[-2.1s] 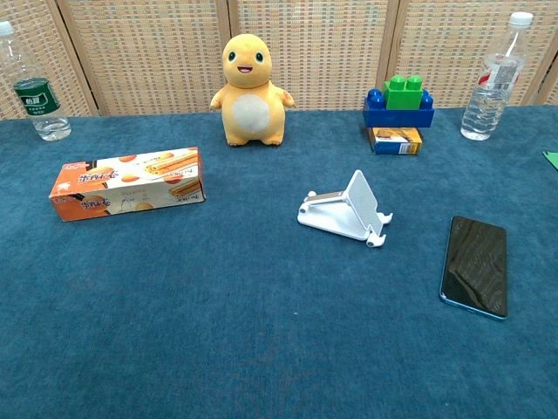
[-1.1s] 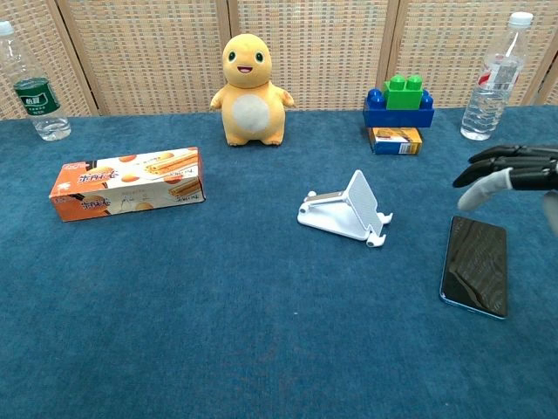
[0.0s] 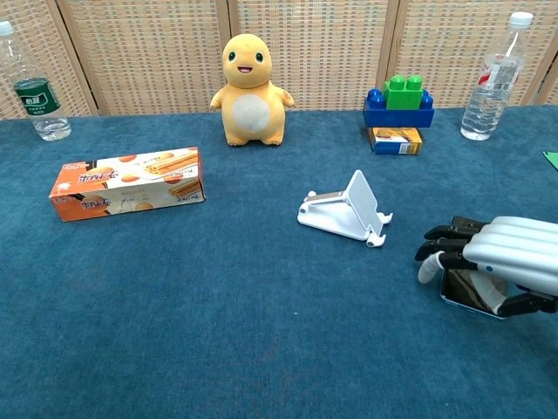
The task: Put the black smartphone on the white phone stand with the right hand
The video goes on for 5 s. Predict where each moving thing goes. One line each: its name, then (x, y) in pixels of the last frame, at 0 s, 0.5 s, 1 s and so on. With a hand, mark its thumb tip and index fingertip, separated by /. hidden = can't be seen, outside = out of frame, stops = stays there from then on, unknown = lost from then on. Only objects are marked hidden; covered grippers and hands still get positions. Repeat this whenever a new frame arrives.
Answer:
black smartphone: (475, 265) (500, 268) (532, 260) (540, 244) (540, 242) (540, 242) (540, 242) (540, 242) (540, 242) (550, 248) (541, 182)
right robot hand: (473, 274)/(423, 279) (534, 299)/(470, 299) (556, 314)/(513, 307) outside outside outside (521, 262)/(485, 196) (519, 268)/(487, 206) (517, 270)/(489, 215) (520, 271)/(494, 221) (500, 204)/(480, 151)

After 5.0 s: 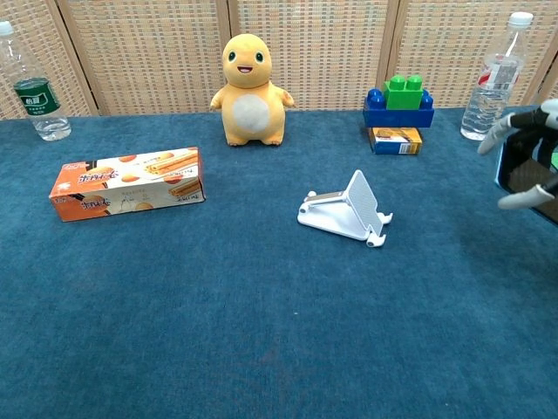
black smartphone: (541, 182) (472, 121) (391, 137) (355, 148) (342, 161) (350, 175) (352, 175) (353, 174) (355, 179) stops
right robot hand: (500, 204)/(480, 151) (427, 117)/(422, 63) (350, 128)/(353, 77) (314, 134)/(322, 88) (300, 145)/(309, 102) (307, 164)/(313, 120) (308, 163)/(316, 118) (311, 160)/(322, 116) (311, 167)/(325, 106) (328, 149)/(344, 54) (347, 127)/(361, 20)

